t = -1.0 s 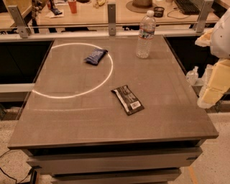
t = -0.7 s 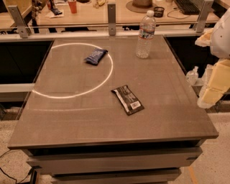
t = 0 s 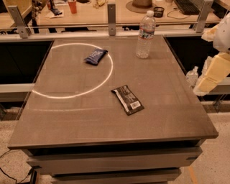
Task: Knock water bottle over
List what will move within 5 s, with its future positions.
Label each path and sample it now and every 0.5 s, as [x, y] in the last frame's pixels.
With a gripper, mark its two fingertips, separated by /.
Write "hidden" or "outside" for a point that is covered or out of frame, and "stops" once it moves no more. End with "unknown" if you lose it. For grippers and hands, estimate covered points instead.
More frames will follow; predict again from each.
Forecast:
robot gripper with yellow fingers: [198, 92]/[198, 83] [198, 86]/[201, 77] [193, 79]/[198, 72] [186, 73]/[192, 67] [179, 68]/[185, 63] [173, 64]/[180, 59] [171, 60]/[178, 56] [161, 54]/[168, 50] [151, 51]/[158, 46] [145, 47]/[151, 43] [138, 44]/[144, 40]

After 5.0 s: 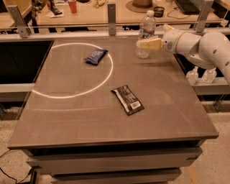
clear plastic water bottle: [146, 36] [146, 35] [146, 34] [149, 26] [153, 18] [151, 17] [148, 16] [148, 22] [149, 41] [154, 48] [155, 59]
robot gripper with yellow fingers: [138, 44]/[144, 40] [134, 42]/[141, 38] [134, 37]/[139, 33] [138, 29]/[143, 26] [142, 22]/[147, 18] [142, 25]/[144, 15] [142, 28]/[142, 12] [143, 36]/[141, 16] [148, 54]/[140, 38] [156, 59]/[145, 44] [157, 68]/[146, 55]

